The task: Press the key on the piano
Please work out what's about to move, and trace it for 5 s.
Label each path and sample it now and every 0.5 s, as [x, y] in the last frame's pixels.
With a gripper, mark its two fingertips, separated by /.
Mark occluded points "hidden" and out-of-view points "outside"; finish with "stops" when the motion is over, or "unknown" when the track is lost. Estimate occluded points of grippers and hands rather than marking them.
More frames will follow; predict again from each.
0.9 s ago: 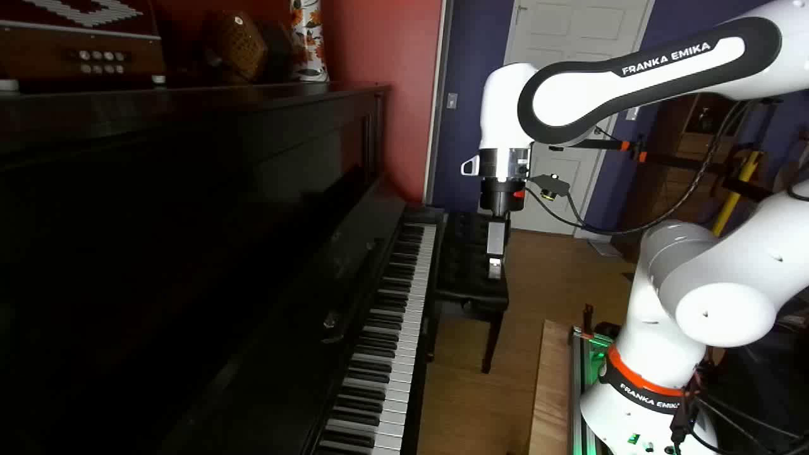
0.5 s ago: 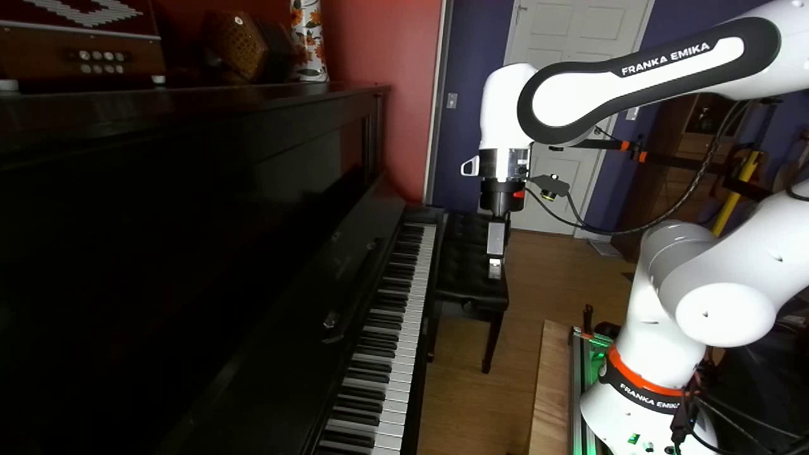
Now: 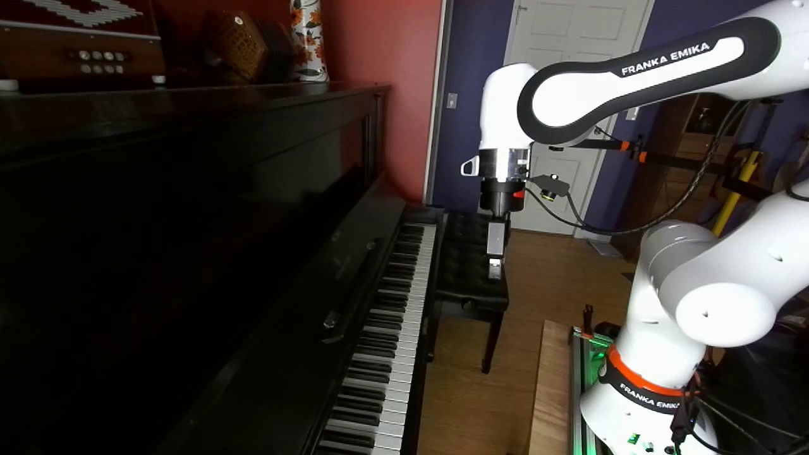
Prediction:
gripper: [499, 264]/[495, 277] [489, 262]/[482, 276] [451, 275]/[437, 292] [443, 278]/[429, 295] [444, 278]/[429, 295] [443, 281]/[430, 298] [433, 287]/[422, 305] [422, 301]/[415, 315] [406, 312]/[404, 315] [396, 315]/[396, 315] [392, 315]/[392, 315]

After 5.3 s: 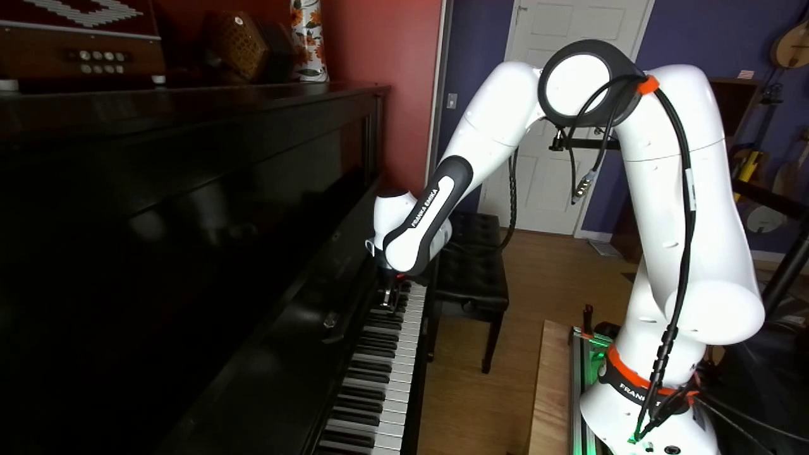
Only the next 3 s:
gripper: [391, 317]/[391, 317] [389, 317]/[389, 318] [389, 319]/[389, 319] [389, 318]/[388, 318] [386, 304]/[384, 309] [393, 280]/[385, 296] [411, 258]/[400, 276]

